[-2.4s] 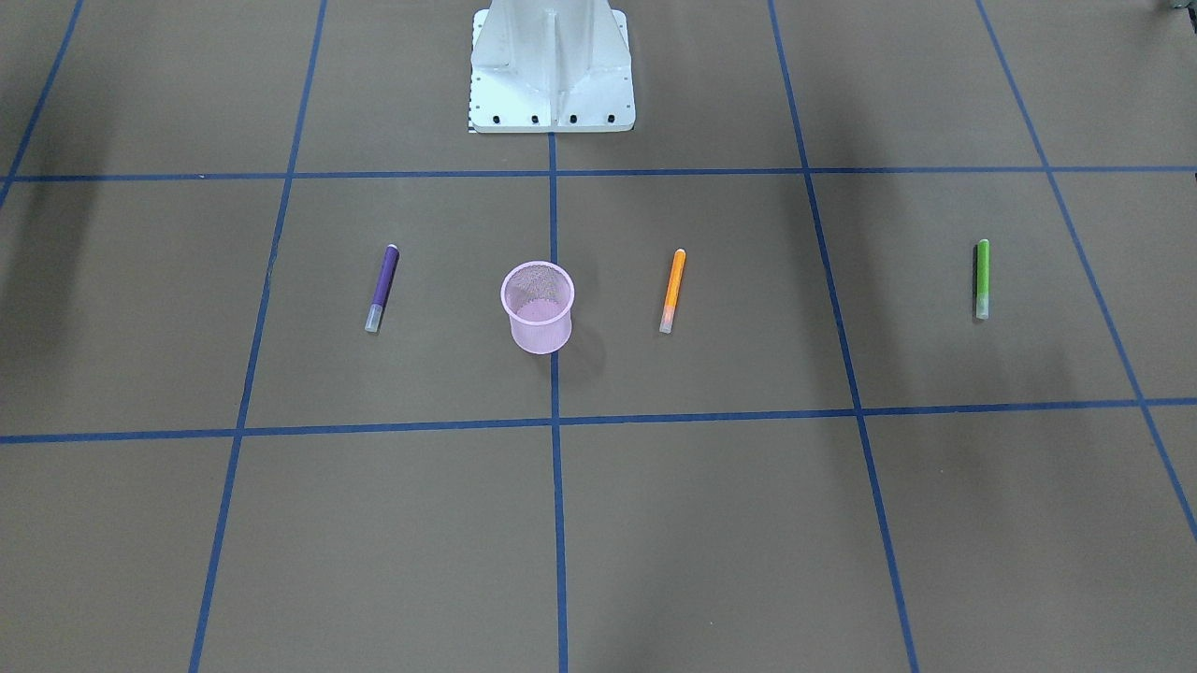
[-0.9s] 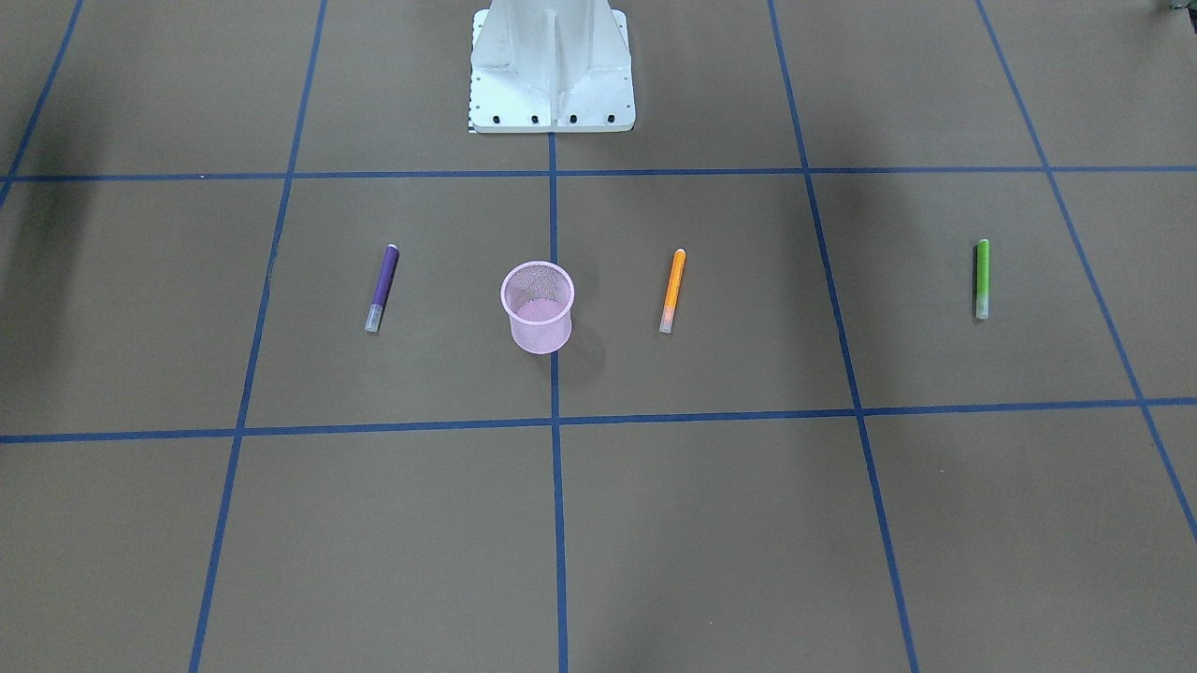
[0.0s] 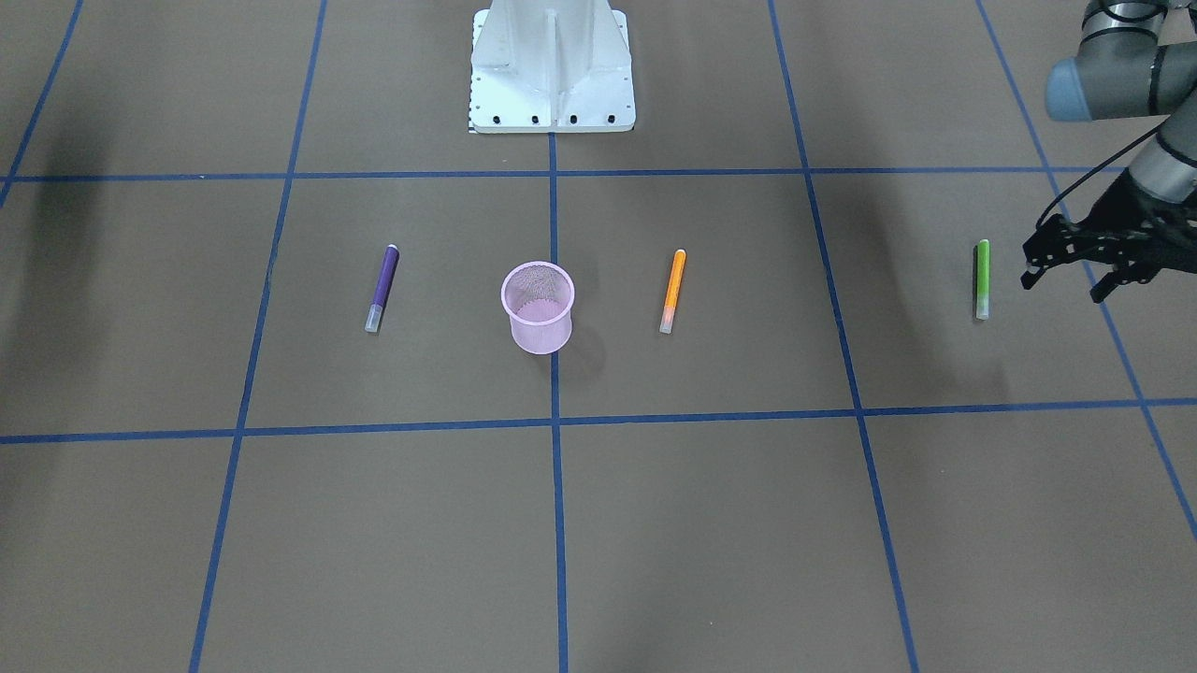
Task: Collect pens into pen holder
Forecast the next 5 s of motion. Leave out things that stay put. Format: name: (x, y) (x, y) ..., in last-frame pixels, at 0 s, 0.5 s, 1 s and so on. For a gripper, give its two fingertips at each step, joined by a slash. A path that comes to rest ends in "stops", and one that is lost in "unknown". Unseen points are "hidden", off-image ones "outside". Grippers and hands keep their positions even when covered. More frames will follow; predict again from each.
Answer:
green pen: (982, 279) (982, 279) (982, 279) (982, 279) (982, 279) (973, 282) (898, 298) (796, 302) (619, 272) (589, 282) (560, 292)
robot's left gripper: (1090, 300)/(1025, 287) (1016, 302)/(965, 291) (997, 305)/(963, 297) (993, 308)/(967, 302) (991, 309)/(970, 303) (977, 302)/(967, 299) (925, 310)/(914, 304) (797, 324)/(785, 316) (596, 284)/(585, 273) (526, 287)/(516, 276) (525, 297)/(516, 287)

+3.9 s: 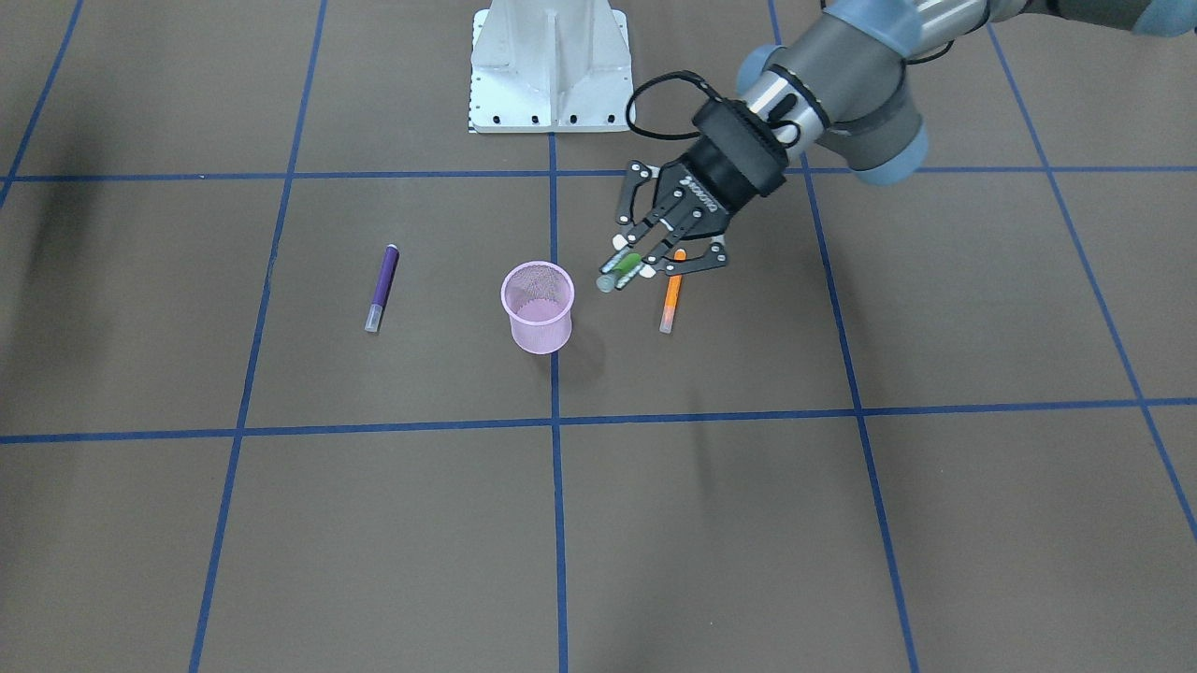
green pen: (623, 271) (593, 281) (564, 291) (535, 301) stops
robot's left gripper: (620, 286)/(609, 275) (528, 288)/(518, 276) (524, 294)/(514, 284) (517, 298)/(491, 270) (552, 304)/(498, 247) (781, 314)/(716, 266) (1104, 307)/(1025, 270) outside/(1117, 258) outside/(1121, 253) stops

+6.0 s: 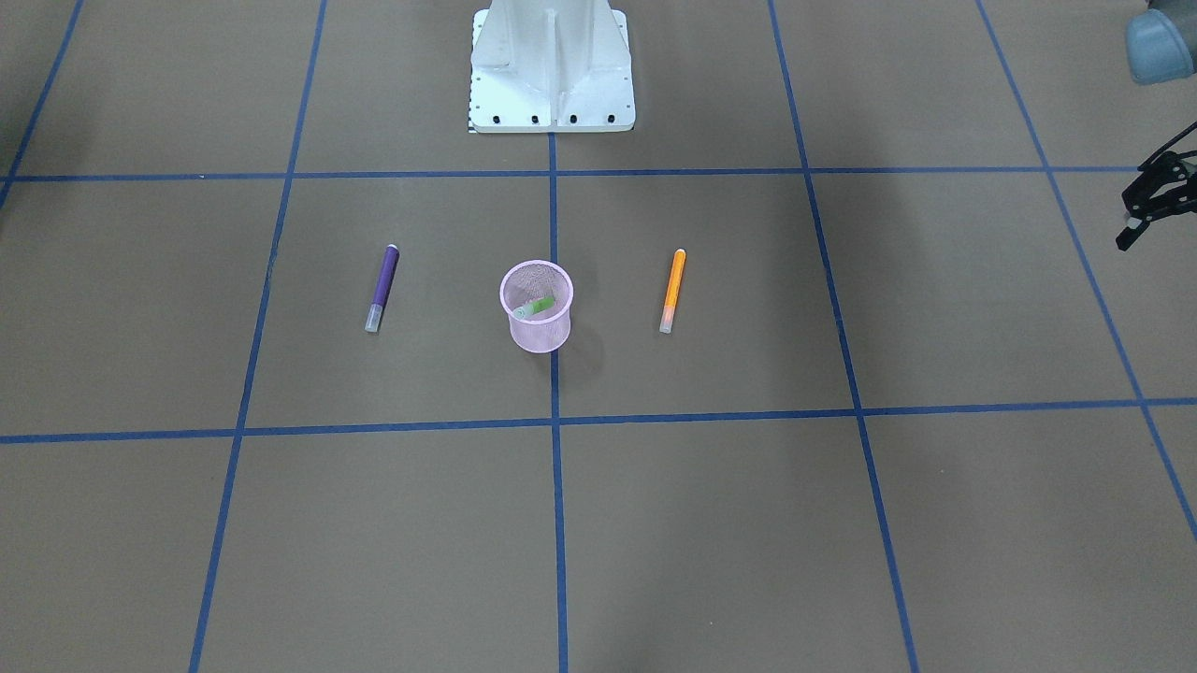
yellow pen: hidden hidden hidden hidden hidden hidden hidden (428, 333) (468, 308) (507, 285) (518, 292)
robot's left gripper: outside/(1121, 250) outside/(1122, 250) outside/(1122, 250) outside/(1122, 251) outside/(1126, 252) outside/(1127, 253) outside/(1127, 256) outside/(1126, 263) outside/(1127, 274) stops
robot's right gripper: outside outside outside outside outside outside (174, 386)/(157, 395) (419, 350)/(404, 357) (505, 299)/(492, 304) stops

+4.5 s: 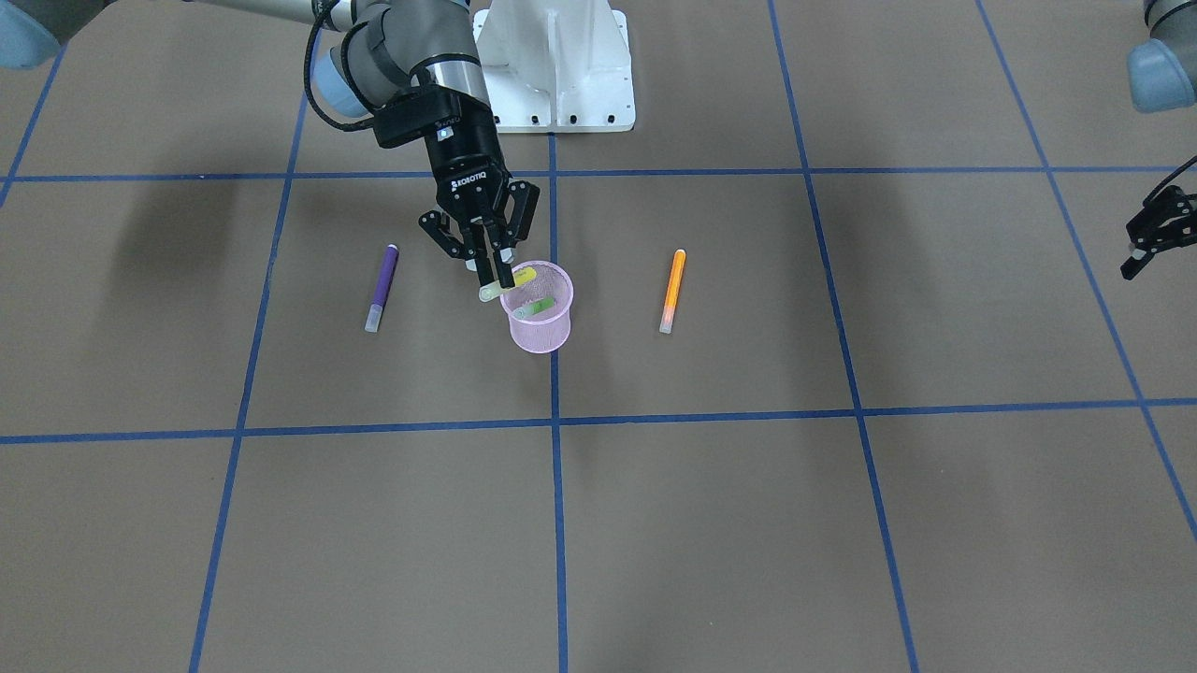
yellow pen: (507, 284) (518, 292) (529, 299) stops
robot's left gripper: outside/(1126, 277) outside/(1126, 278) outside/(1126, 284) outside/(1119, 289) (1075, 325)/(1003, 302) (882, 330)/(813, 311) (751, 307)/(687, 290) (698, 313)/(643, 297) (683, 320)/(646, 309) (681, 319)/(648, 309) (683, 323)/(654, 315)
robot's right gripper: (507, 293)/(493, 297) (499, 301)/(485, 304) (509, 291)/(484, 296) (526, 289)/(456, 303) (469, 369)/(394, 374) (351, 385)/(269, 389) (272, 382)/(185, 395) (259, 382)/(171, 396) stops

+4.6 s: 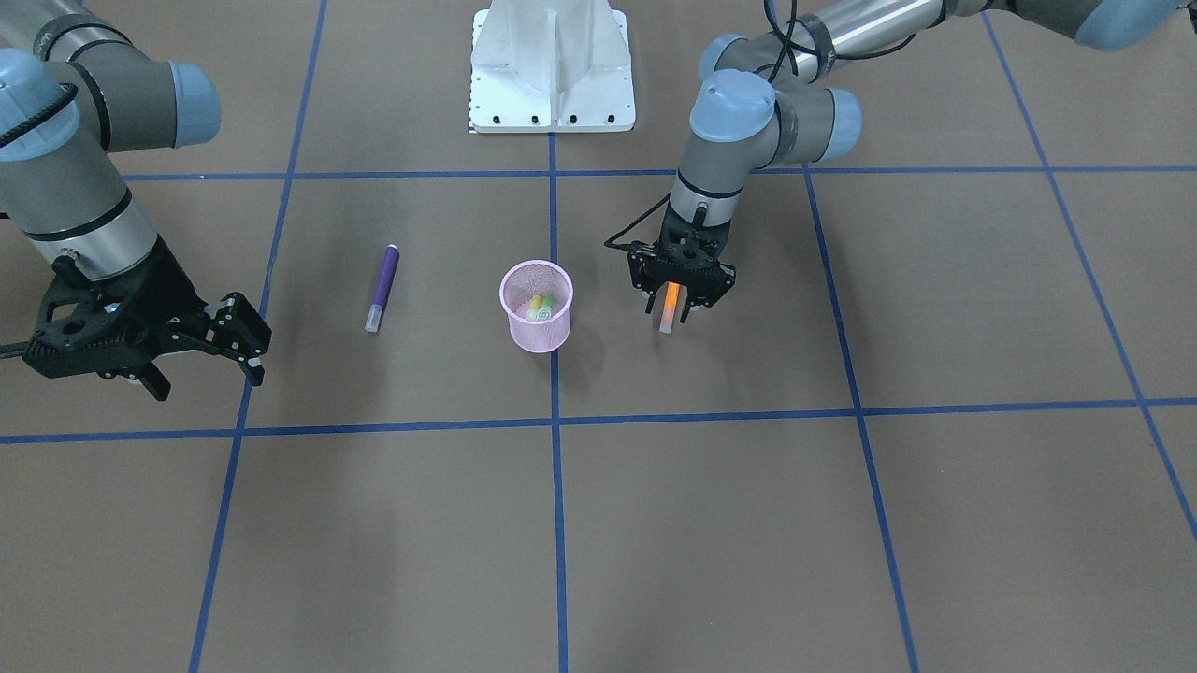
orange pen: (673, 290) (673, 292) (672, 295) (671, 297) (670, 301) (652, 285) (633, 268) (582, 256) (554, 266) (529, 276) (519, 286)
robot's left gripper: (681, 319)/(649, 310) (683, 324)/(654, 316) (679, 323)/(655, 317) (673, 319)/(655, 315) (674, 320)/(657, 315) (668, 317)/(657, 314) (644, 295)/(633, 290) (577, 278)/(565, 269) (518, 304)/(507, 294) (507, 300)/(497, 290) (505, 300)/(494, 290)

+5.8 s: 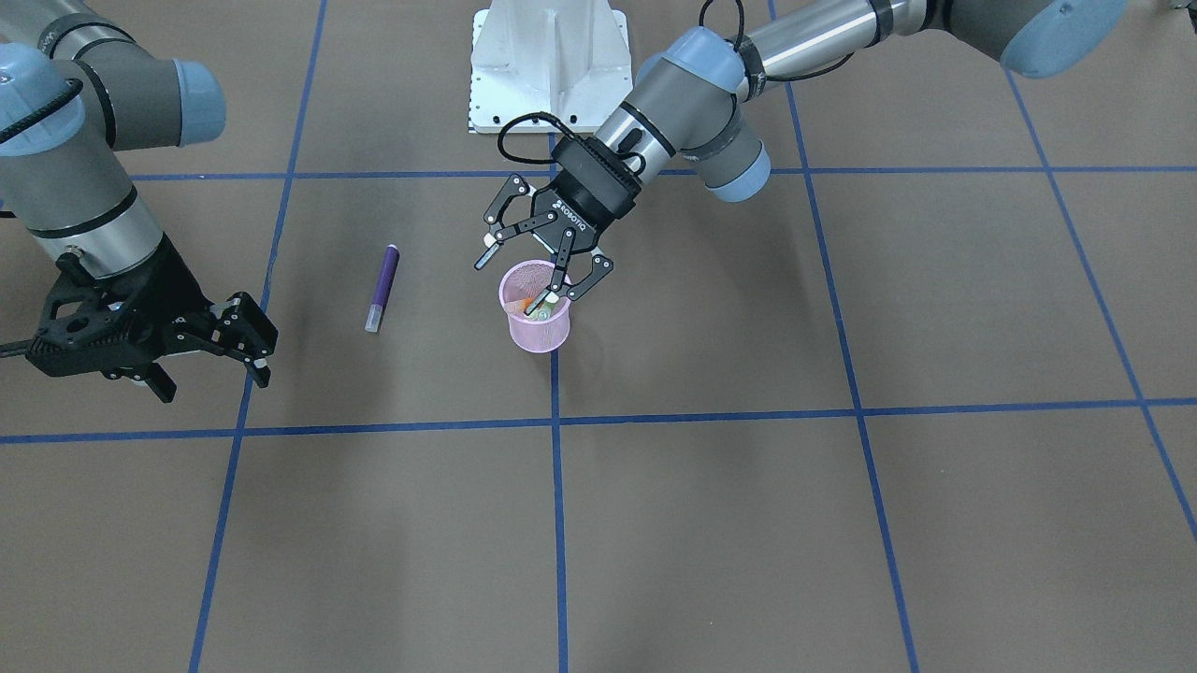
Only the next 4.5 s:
robot's left gripper: (519, 308)/(481, 273) (579, 317)/(516, 269) (765, 311)/(693, 274) (898, 314)/(824, 283) (913, 315)/(840, 284) stops
robot's right gripper: (264, 383)/(176, 397) (289, 371)/(204, 381) (373, 334)/(297, 339) (407, 319)/(337, 319) (401, 335)/(339, 332) (378, 346)/(325, 341) (380, 340)/(339, 334) (387, 331)/(353, 326) (383, 328)/(362, 325) (381, 326)/(370, 325)

